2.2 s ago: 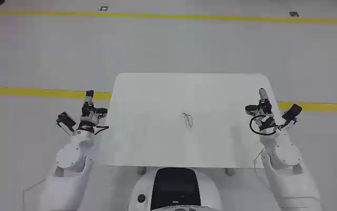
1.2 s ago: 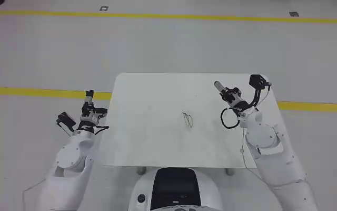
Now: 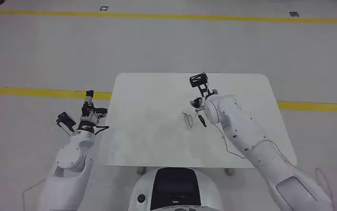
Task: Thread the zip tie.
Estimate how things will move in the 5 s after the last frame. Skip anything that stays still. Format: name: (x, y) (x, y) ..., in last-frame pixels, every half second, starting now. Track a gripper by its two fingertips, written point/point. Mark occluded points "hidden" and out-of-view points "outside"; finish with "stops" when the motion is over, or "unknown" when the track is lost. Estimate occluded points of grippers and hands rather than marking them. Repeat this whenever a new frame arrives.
robot's right gripper: (189, 104)/(216, 95) (188, 105)/(216, 96) (186, 114)/(211, 102) (186, 114)/(211, 102) (183, 118)/(208, 109) (184, 122)/(208, 112) (180, 123)/(204, 112) (175, 121)/(199, 113) (174, 119)/(199, 113) stops

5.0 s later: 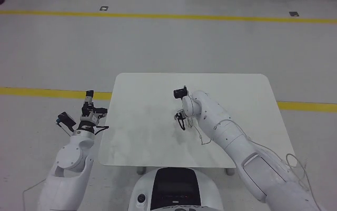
robot's right gripper: (173, 119)/(197, 114) (174, 120)/(198, 114) (179, 121)/(193, 117) (181, 121)/(189, 118) (183, 122)/(190, 120) (183, 123)/(189, 122) (185, 122)/(187, 122) (182, 119)/(183, 119) (179, 121)/(189, 118) stops

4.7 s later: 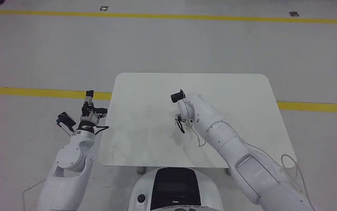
black zip tie: (189, 120) (189, 120) (189, 120) (189, 120) (188, 119) (187, 118) (187, 116) (186, 114) (186, 112) (184, 107) (184, 104)
robot's right gripper: (181, 121)/(190, 118) (182, 122)/(191, 119) (182, 123)/(190, 120) (185, 122)/(187, 121) (185, 120)/(186, 120) (186, 117)/(186, 117) (187, 115)/(188, 115) (189, 116)/(190, 116) (185, 113)/(186, 113) (183, 106)/(183, 106) (183, 104)/(183, 104)

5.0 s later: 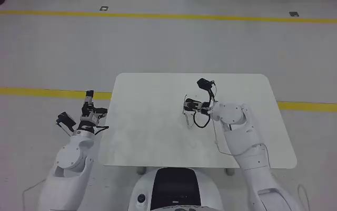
black zip tie: (184, 104) (189, 93) (193, 86) (196, 84) (193, 86) (194, 84) (194, 82) (196, 81) (194, 82) (194, 85) (193, 90)
robot's left gripper: (102, 110)/(90, 91) (102, 110)/(90, 91) (115, 114)/(110, 97) (124, 115)/(122, 100) (141, 119)/(142, 106) (154, 122)/(156, 111) (160, 123)/(160, 112) (164, 115)/(164, 102) (164, 107)/(162, 94) (165, 108)/(164, 94) (170, 107)/(170, 92)
robot's right gripper: (183, 104)/(183, 104) (188, 93)/(188, 93) (192, 86)/(192, 86) (195, 84)/(195, 85) (191, 87)/(192, 87) (192, 84)/(193, 84) (193, 83)/(193, 83) (196, 80)/(196, 80) (191, 83)/(192, 83) (192, 83)/(192, 84) (193, 91)/(193, 91)

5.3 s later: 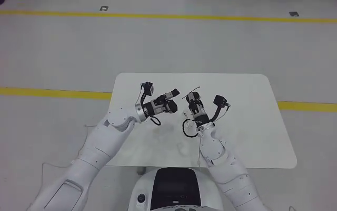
black zip tie: (191, 92) (191, 92) (190, 94) (187, 95) (185, 96) (184, 96) (182, 97) (179, 97) (176, 102) (170, 109) (166, 114)
robot's left gripper: (175, 106)/(176, 91) (175, 106)/(176, 92) (175, 108)/(176, 96) (177, 105)/(178, 98) (177, 105)/(178, 98) (178, 103)/(178, 101) (177, 103)/(177, 103) (173, 104)/(173, 104) (171, 105)/(171, 104) (161, 116)/(160, 116) (158, 116)/(158, 116)
robot's right gripper: (189, 92)/(190, 92) (190, 92)/(190, 92) (189, 94)/(189, 94) (186, 95)/(187, 95) (184, 96)/(184, 96) (184, 96)/(184, 96) (183, 97)/(183, 97) (184, 95)/(194, 101) (184, 96)/(195, 103) (185, 97)/(188, 108) (184, 98)/(186, 109)

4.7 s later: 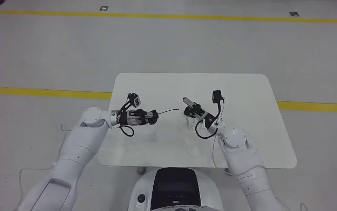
black zip tie: (166, 111) (166, 116) (166, 119) (165, 121) (164, 122) (165, 122) (165, 122) (165, 122) (165, 122) (165, 122) (167, 120)
robot's left gripper: (158, 116)/(158, 116) (156, 118)/(156, 118) (157, 124)/(157, 123) (155, 125)/(155, 125) stops
robot's right gripper: (184, 98)/(186, 109) (185, 101)/(184, 113) (187, 103)/(182, 118) (189, 104)/(182, 120) (184, 108)/(178, 123) (180, 112)/(176, 121) (176, 117)/(175, 120) (176, 118)/(175, 121) (175, 120)/(175, 122) stops

